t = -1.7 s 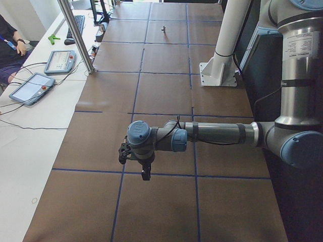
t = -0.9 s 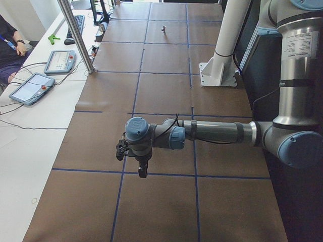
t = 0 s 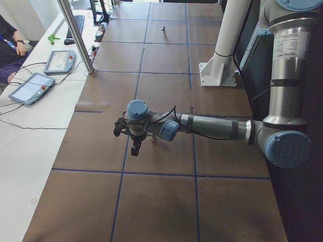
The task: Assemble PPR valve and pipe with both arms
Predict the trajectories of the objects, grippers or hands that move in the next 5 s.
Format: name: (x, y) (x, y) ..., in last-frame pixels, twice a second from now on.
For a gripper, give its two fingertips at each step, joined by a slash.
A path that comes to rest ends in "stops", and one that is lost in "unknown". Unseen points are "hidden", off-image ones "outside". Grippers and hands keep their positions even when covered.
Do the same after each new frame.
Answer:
white and brass PPR valve: (153, 134) (153, 134) (153, 134) (153, 134) (152, 130) (150, 123) (149, 105) (150, 82) (153, 68) (154, 66) (156, 68)
robot's left gripper: (138, 151)/(143, 136) (146, 136)/(148, 122) (149, 136)/(151, 123) (151, 136)/(152, 127) (152, 135)/(152, 130) (150, 130)/(151, 125) (144, 104)/(145, 100) (150, 76)/(151, 73) (154, 64)/(154, 61) (156, 65)/(156, 62) (156, 68)/(156, 65)

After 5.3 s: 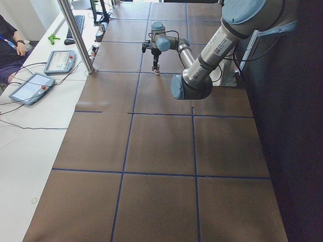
robot's left gripper: (156, 70)/(157, 64) (153, 68)/(155, 60) (146, 79)/(150, 70) (131, 109)/(138, 99) (139, 156)/(145, 141) (149, 173)/(154, 155) (151, 174)/(155, 157) stops
robot's right gripper: (165, 4)/(165, 0) (165, 4)/(164, 0) (165, 4)/(164, 0) (163, 6)/(161, 2) (161, 12)/(159, 8) (162, 24)/(161, 20) (166, 30)/(162, 25) (168, 30)/(164, 26) (167, 31)/(164, 27) (166, 30)/(165, 28) (164, 27)/(163, 25)

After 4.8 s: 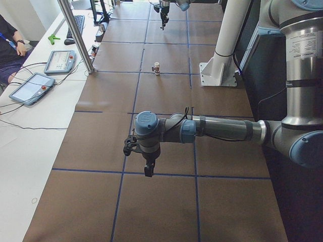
small metal pipe fitting: (163, 26) (160, 31) (157, 36) (157, 43) (159, 50) (158, 52) (157, 55) (156, 57) (156, 58) stops
robot's right gripper: (165, 28)/(164, 27) (160, 26)/(159, 25) (157, 35)/(157, 34) (160, 44)/(160, 42) (160, 52)/(160, 50) (157, 56)/(157, 54) (158, 58)/(158, 56) (157, 59)/(157, 57) stops

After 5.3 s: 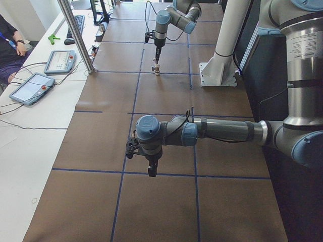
robot's right gripper: (158, 61)/(158, 59) (157, 62)/(157, 60) (157, 63)/(157, 61) (157, 63)/(158, 61) (158, 63)/(158, 61) (157, 64)/(159, 58) (153, 59)/(155, 52) (142, 40)/(142, 34) (143, 18)/(140, 13) (158, 6)/(156, 2) (166, 5)/(165, 1)

